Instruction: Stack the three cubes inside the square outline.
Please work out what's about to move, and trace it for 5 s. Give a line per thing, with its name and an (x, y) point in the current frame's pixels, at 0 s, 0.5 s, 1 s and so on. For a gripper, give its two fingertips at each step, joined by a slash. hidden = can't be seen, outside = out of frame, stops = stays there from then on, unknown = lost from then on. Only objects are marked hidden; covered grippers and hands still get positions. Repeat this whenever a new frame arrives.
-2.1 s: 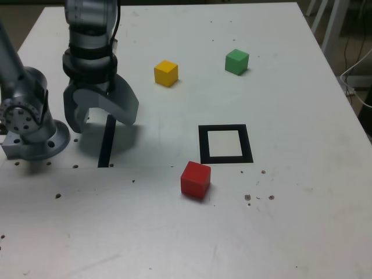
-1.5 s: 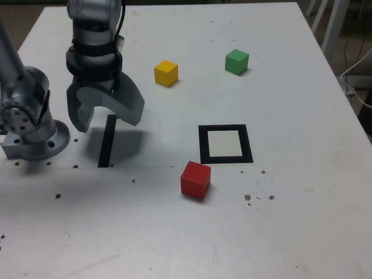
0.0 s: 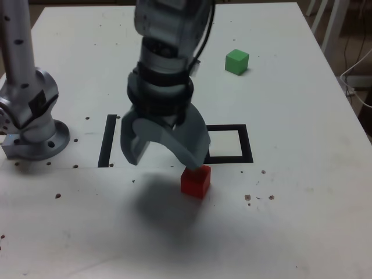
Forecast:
red cube: (196, 180) (195, 180) (193, 180) (190, 177) (185, 172) (187, 164) (211, 144) (219, 129) (224, 132) (225, 135) (225, 135)
gripper: (197, 177)/(143, 155) (209, 194)/(159, 172) (198, 196)/(165, 180) (187, 188)/(169, 180) (186, 188)/(169, 180) (192, 177)/(174, 169) (220, 154)/(201, 149) (226, 137)/(209, 134) (232, 142)/(215, 138) (256, 148)/(210, 138) (244, 111)/(197, 106)

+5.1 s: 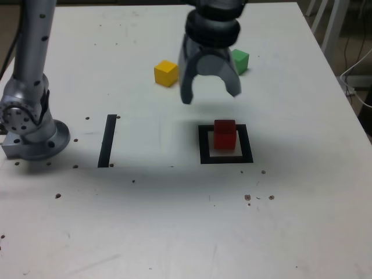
yellow cube: (166, 73) (166, 73) (166, 73) (167, 74) (165, 75) (162, 77) (175, 75) (196, 77) (210, 92) (216, 107) (224, 116)
gripper: (237, 102)/(190, 97) (201, 79)/(159, 76) (185, 66)/(150, 70) (178, 77)/(149, 80) (163, 83)/(152, 84) (162, 85)/(151, 86) (174, 82)/(162, 82) (204, 85)/(189, 84) (214, 107)/(198, 104) (221, 120)/(204, 117) (228, 128)/(212, 124)

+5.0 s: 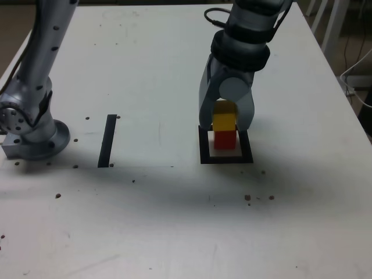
gripper: (228, 128)/(212, 124) (231, 129)/(215, 126) (247, 134)/(212, 126) (257, 133)/(211, 123) (243, 83)/(199, 80) (242, 61)/(202, 60) (248, 55)/(213, 60) (254, 64)/(223, 69) (238, 75)/(224, 77) (235, 76)/(225, 77) (236, 73)/(224, 74)

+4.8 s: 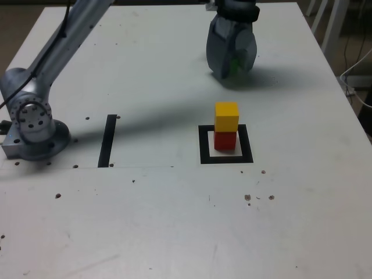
green cube: (231, 63) (231, 55) (228, 62) (224, 74) (224, 83) (227, 92) (228, 98) stops
gripper: (234, 75)/(224, 76) (237, 68)/(225, 69) (236, 75)/(220, 75) (228, 92)/(211, 90) (231, 102)/(213, 99) (233, 109)/(215, 107) (234, 115)/(216, 112) (254, 120)/(215, 113) (251, 116)/(207, 108) (222, 87)/(176, 81) (166, 95)/(121, 88)

